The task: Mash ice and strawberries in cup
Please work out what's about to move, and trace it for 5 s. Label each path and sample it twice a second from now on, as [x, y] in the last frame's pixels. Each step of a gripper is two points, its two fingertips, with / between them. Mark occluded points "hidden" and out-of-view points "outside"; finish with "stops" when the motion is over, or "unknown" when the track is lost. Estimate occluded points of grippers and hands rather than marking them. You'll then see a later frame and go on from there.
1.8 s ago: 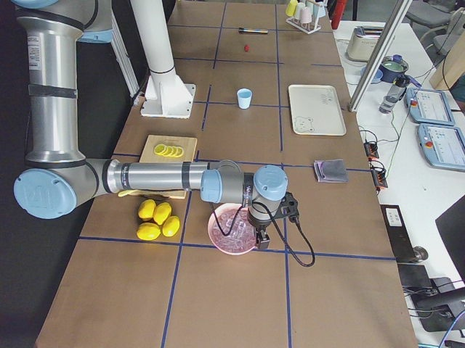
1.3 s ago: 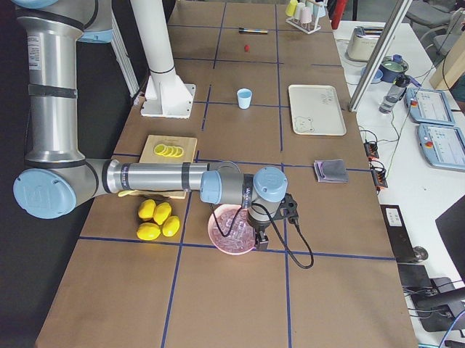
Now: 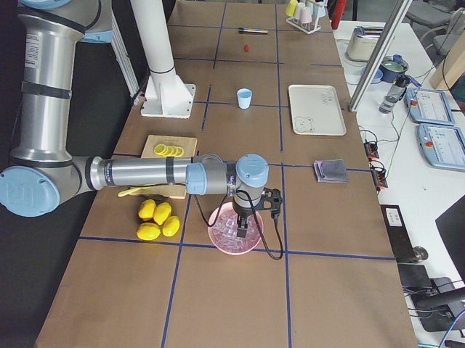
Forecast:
clear ice cube: [222, 230] [222, 230] [222, 230] [222, 230] [222, 229] [222, 229] [225, 217] [231, 200] [237, 179] [240, 136] [244, 93]
robot's right gripper: [242, 209]/[241, 232] [244, 207]/[236, 228] [240, 208]/[230, 227] [234, 210]/[224, 229] [232, 212]/[223, 229] [231, 215]/[224, 229] [230, 218]/[225, 228] [234, 209]/[231, 215] [247, 172]/[244, 178] [254, 124]/[251, 129] [245, 91]/[243, 96]

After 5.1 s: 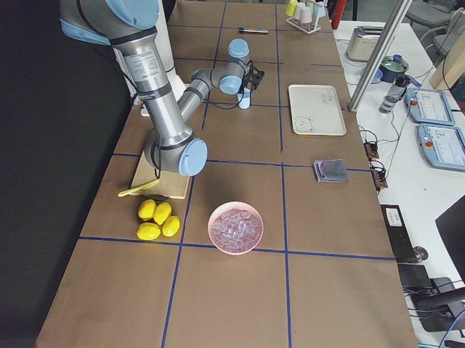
clear ice cube: [243, 237] [243, 237] [243, 237] [243, 237] [243, 237] [243, 237] [243, 237] [243, 237] [243, 237] [243, 237] [244, 218]
robot's right gripper: [244, 89]/[242, 93] [242, 85]/[239, 89] [243, 87]/[240, 92] [250, 88]/[243, 98] [256, 120]/[249, 132] [253, 163]/[248, 182] [244, 201]/[244, 223] [243, 215]/[243, 237] [244, 214]/[245, 236] [243, 213]/[244, 234] [243, 219]/[243, 229]

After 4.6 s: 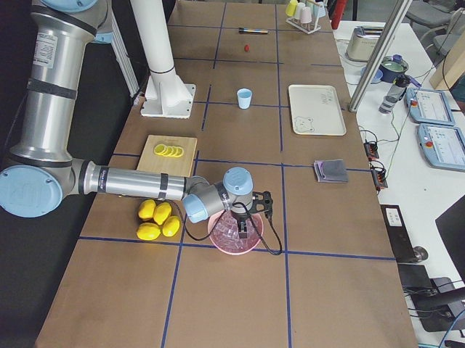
clear ice cube: [243, 237] [245, 210] [248, 184] [250, 157] [248, 128] [245, 98] hidden hidden hidden hidden hidden
robot's right gripper: [242, 214]/[244, 233] [243, 220]/[244, 227] [247, 204]/[247, 211] [255, 154]/[254, 160] [256, 104]/[254, 110] [249, 85]/[246, 90] [246, 85]/[244, 90] [246, 83]/[242, 93] [252, 90]/[246, 104] [253, 125]/[247, 143] [245, 179]/[241, 200]

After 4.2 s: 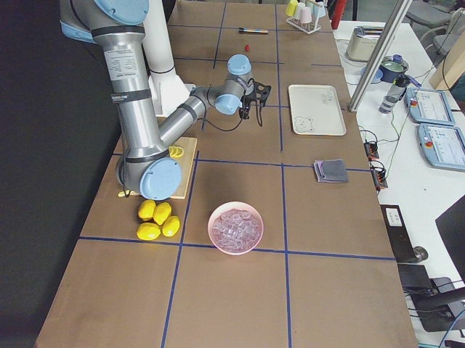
clear ice cube: [226, 241] [226, 241] [226, 241] [226, 241] [226, 241] [226, 241] [226, 241] [227, 239] [230, 218] [235, 170] [240, 122]
robot's right gripper: [254, 102]/[247, 118] [250, 149]/[245, 168] [242, 197]/[238, 220] [239, 217]/[235, 239] [237, 219]/[231, 240] [235, 220]/[229, 239] [233, 223]/[228, 240] [232, 228]/[229, 237] [238, 216]/[236, 222] [252, 165]/[251, 171] [248, 110]/[247, 115]

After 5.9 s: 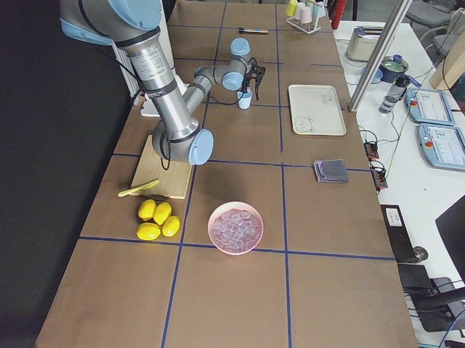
robot's left gripper: outside/[259, 2] outside/[259, 2] [261, 10]/[259, 15] [253, 33]/[253, 39] [247, 43]/[247, 50] [245, 44]/[246, 51] [245, 44]/[245, 50] [246, 44]/[246, 50] [246, 47]/[247, 49] [250, 51]/[251, 52] [247, 67]/[248, 67]
robot's right gripper: [246, 88]/[245, 92] [248, 85]/[243, 95] [258, 86]/[251, 101] [265, 104]/[260, 120] [265, 105]/[261, 122] [266, 105]/[261, 122] [266, 105]/[261, 122] [265, 105]/[260, 122] [265, 105]/[261, 122] [270, 108]/[264, 126] [274, 117]/[269, 135]

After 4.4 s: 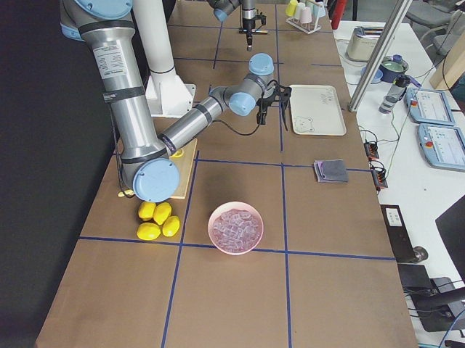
robot's left gripper: [249, 48]/[249, 50] [249, 62]/[249, 62] [247, 78]/[247, 79] [245, 84]/[246, 85] [244, 83]/[246, 85] [249, 70]/[250, 73] [259, 42]/[257, 47] [262, 19]/[259, 25] [262, 16]/[260, 22] [262, 22]/[261, 28] [259, 27]/[258, 32]
robot's right gripper: [268, 106]/[263, 124] [273, 116]/[268, 133] [275, 121]/[270, 138] [274, 122]/[270, 140] [274, 123]/[269, 141] [274, 125]/[270, 143] [276, 129]/[272, 148] [281, 139]/[278, 158] [282, 144]/[279, 164] stops

